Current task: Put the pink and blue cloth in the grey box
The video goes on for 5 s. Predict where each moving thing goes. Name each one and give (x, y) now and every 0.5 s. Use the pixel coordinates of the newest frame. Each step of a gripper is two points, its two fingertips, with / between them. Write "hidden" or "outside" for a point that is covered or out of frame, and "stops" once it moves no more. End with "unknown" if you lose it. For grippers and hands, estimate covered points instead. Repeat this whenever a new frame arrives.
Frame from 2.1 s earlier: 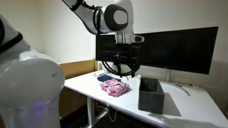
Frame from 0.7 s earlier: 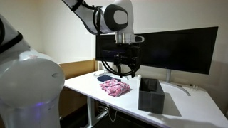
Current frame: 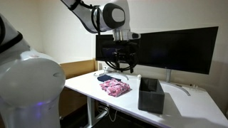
gripper: (132, 73)/(119, 70) (129, 70)/(116, 68) (124, 65)/(112, 64) (116, 62)/(105, 62) (116, 60)/(105, 60) (115, 57)/(105, 57) (115, 65)/(106, 64) (118, 73)/(109, 72) (118, 78)/(109, 78) (118, 84)/(110, 83) (118, 85)/(110, 84)

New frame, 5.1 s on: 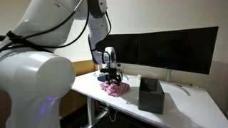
pink floral cloth: (115, 88) (115, 89) (115, 88) (114, 88) (112, 86) (111, 83) (114, 79) (120, 72) (127, 65) (138, 58) (146, 62)
gripper: (118, 86)/(110, 85) (117, 89)/(112, 89) (115, 89)/(114, 89) (113, 88)/(112, 88) (111, 83)/(109, 83) (110, 78)/(108, 78) (114, 72)/(112, 73) (121, 64)/(119, 64) (128, 54)/(126, 54) (138, 46)/(136, 46) (148, 47)/(146, 47)

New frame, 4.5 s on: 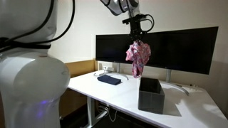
pink floral cloth: (139, 58) (146, 62) (151, 68) (151, 75) (151, 81) (150, 85) (150, 87) (150, 87) (150, 87) (150, 88) (151, 89)
gripper: (139, 46)/(137, 46) (149, 47)/(147, 47) (153, 56)/(151, 57) (154, 64)/(152, 64) (154, 75)/(152, 75) (151, 81)/(149, 81) (152, 81)/(149, 81) (152, 81)/(149, 81) (152, 81)/(149, 81) (152, 81)/(149, 81) (154, 82)/(151, 82)

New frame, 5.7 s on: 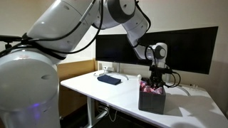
pink floral cloth: (152, 91) (154, 92) (156, 92) stops
grey fabric box: (152, 96) (154, 96) (156, 97) (158, 97) stops
gripper: (155, 94)/(153, 93) (157, 94)/(152, 93) (162, 94)/(150, 92) (163, 94)/(151, 92) (166, 87)/(152, 85) (168, 74)/(154, 73) (162, 67)/(149, 66) (156, 67)/(143, 66) (156, 67)/(143, 66) (133, 59)/(124, 60) (118, 55)/(109, 57)

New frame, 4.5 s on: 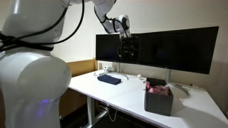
dark blue cloth: (109, 80) (109, 80) (109, 80) (109, 80) (109, 80) (109, 80) (109, 80) (109, 80) (108, 80) (105, 78) (105, 72)
gripper: (132, 59)/(122, 60) (118, 55)/(109, 57) (117, 61)/(108, 62) (109, 76)/(101, 76) (110, 75)/(103, 76) (112, 76)/(105, 77) (113, 81)/(106, 82) (111, 82)/(108, 82) (110, 82)/(108, 82) (107, 79)/(105, 79) (107, 70)/(105, 70)

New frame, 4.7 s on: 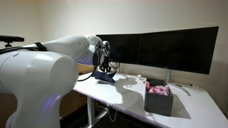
dark blue cloth: (104, 77) (105, 67) (110, 63) (115, 60) (120, 57) (132, 58) (149, 59) (161, 62) (165, 65) (166, 65) (165, 62)
gripper: (106, 75)/(105, 75) (108, 65)/(107, 65) (116, 57)/(114, 57) (123, 54)/(121, 54) (123, 55)/(121, 55) (134, 55)/(133, 55) (151, 56)/(150, 56) (165, 60)/(163, 60) (168, 63)/(166, 63) (169, 62)/(167, 62) (167, 59)/(165, 59)

